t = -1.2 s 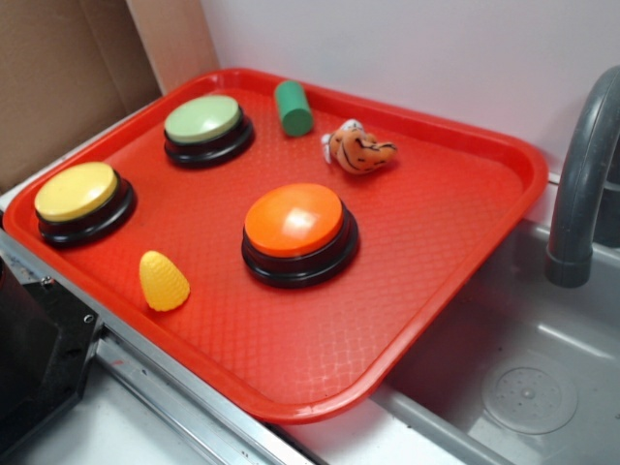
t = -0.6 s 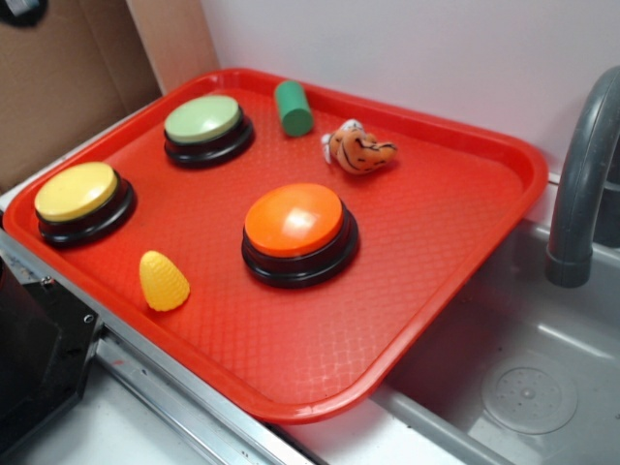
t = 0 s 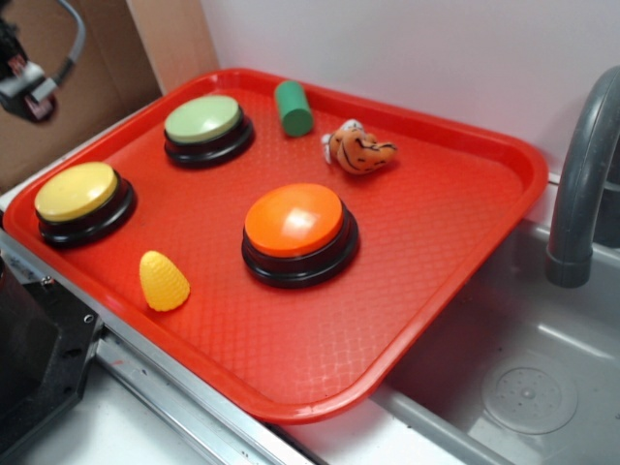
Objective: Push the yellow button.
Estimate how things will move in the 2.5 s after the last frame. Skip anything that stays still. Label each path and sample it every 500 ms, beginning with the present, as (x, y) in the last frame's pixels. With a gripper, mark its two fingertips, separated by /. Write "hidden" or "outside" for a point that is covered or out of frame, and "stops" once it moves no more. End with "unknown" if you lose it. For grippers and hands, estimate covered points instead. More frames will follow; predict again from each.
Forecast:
black robot gripper: (2, 112)/(37, 119) (59, 161)/(100, 182) (41, 152)/(84, 171) (23, 143)/(69, 160) (16, 121)/(65, 138) (14, 101)/(64, 118)

